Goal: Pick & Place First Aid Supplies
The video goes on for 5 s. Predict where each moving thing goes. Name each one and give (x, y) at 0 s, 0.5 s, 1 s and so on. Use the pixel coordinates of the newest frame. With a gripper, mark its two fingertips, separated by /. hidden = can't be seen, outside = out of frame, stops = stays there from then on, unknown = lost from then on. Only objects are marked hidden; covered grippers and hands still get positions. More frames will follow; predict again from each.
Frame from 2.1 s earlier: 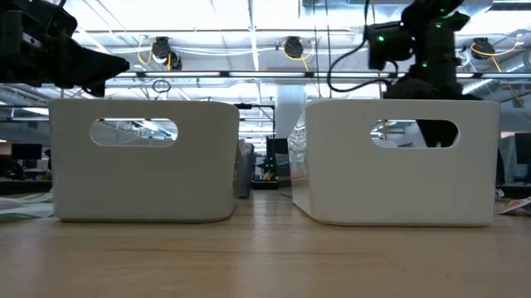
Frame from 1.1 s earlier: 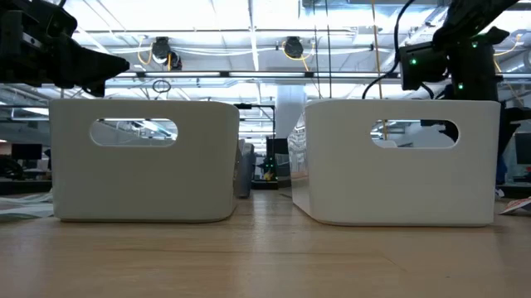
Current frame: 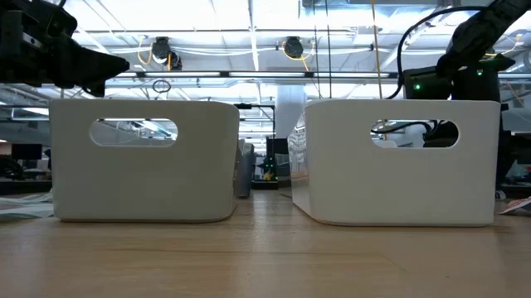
robot's right gripper: (482, 192)/(487, 191) (484, 191)/(484, 191) (469, 168)/(469, 168) (465, 133)/(465, 133) (463, 125)/(463, 125) (421, 122)/(421, 122) (366, 123)/(366, 123) (338, 125)/(338, 125) (330, 154)/(330, 154) (329, 164)/(337, 164) (327, 157)/(337, 159)

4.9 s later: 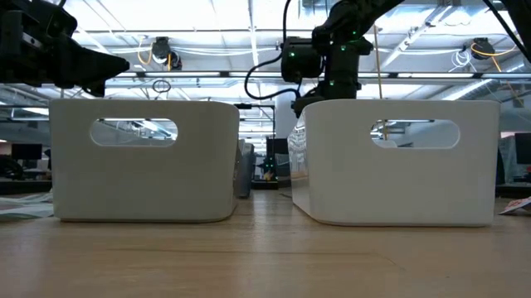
robot's right gripper: (327, 163)/(338, 164) (336, 127)/(345, 130) (357, 128)/(365, 130) (426, 149)/(437, 148) (456, 163)/(470, 160) (465, 186)/(480, 183) (480, 192)/(485, 190) (484, 173)/(484, 173) (465, 131)/(465, 131) (435, 128)/(435, 128) (372, 126)/(372, 126)

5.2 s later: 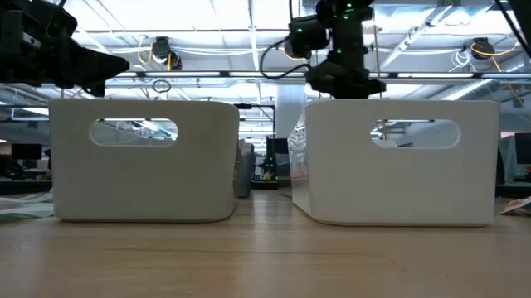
robot's right gripper: (353, 125)/(353, 125) (335, 141)/(335, 141) (334, 167)/(335, 167) (330, 168)/(338, 167) (323, 149)/(332, 150) (338, 122)/(347, 125) (379, 128)/(389, 130) (418, 150)/(428, 151) (431, 183)/(443, 183) (432, 196)/(444, 196) (434, 196)/(445, 196)

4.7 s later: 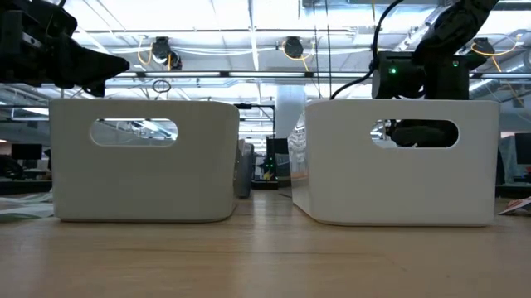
robot's right gripper: (432, 196)/(444, 196) (430, 192)/(439, 191) (430, 192)/(432, 189) (430, 190)/(430, 190) (431, 175)/(431, 175) (417, 151)/(416, 151) (442, 149)/(420, 152) (465, 172)/(437, 173) (460, 192)/(439, 191) (446, 193)/(445, 193) (449, 155)/(449, 155)

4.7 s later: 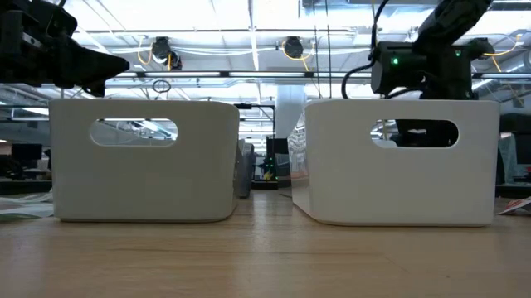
robot's right gripper: (448, 188)/(448, 188) (448, 129)/(448, 129) (404, 114)/(404, 114) (350, 121)/(350, 121) (338, 147)/(338, 147) (342, 162)/(338, 163) (341, 148)/(334, 148) (391, 127)/(384, 129) (409, 158)/(402, 157) (420, 183)/(412, 181) (421, 194)/(413, 192)

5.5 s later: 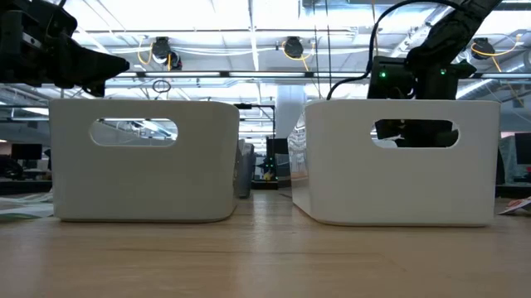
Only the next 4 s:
robot's right gripper: (416, 195)/(415, 195) (413, 176)/(413, 176) (425, 146)/(425, 146) (417, 121)/(417, 121) (367, 126)/(367, 126) (330, 144)/(330, 144) (325, 168)/(325, 168) (326, 167)/(319, 165) (343, 118)/(343, 119)

